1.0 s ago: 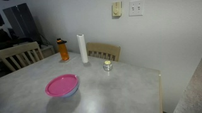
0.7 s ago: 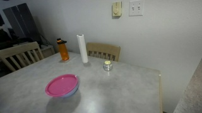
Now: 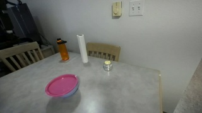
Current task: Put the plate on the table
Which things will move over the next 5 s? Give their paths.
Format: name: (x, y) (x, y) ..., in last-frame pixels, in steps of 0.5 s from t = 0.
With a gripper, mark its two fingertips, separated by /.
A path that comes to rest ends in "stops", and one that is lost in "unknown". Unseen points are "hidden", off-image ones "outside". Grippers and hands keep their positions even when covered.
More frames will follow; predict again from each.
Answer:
pink plate: (62, 85) (62, 85) (62, 85) (62, 85) (62, 85) (62, 85) (62, 85) (62, 85) (62, 83) (63, 80) (66, 80)
gripper: (12, 37)/(4, 34) (29, 52)/(23, 47) (35, 61)/(34, 57) (37, 63)/(35, 58) (43, 71)/(40, 66) (53, 78)/(51, 72) (59, 82)/(57, 76) (61, 79)/(60, 73) (65, 79)/(64, 74) (66, 76)/(66, 74) (67, 75)/(66, 74)

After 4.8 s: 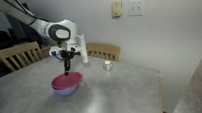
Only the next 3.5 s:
pink plate: (67, 80) (65, 80) (57, 76) (51, 73) (53, 77) (55, 80) (56, 81) (56, 81)
gripper: (66, 75)/(66, 74) (64, 73)/(64, 73) (55, 65)/(55, 65) (48, 64)/(48, 64) (49, 69)/(49, 68) (49, 71)/(48, 71) (51, 64)/(46, 63) (43, 52)/(35, 50)

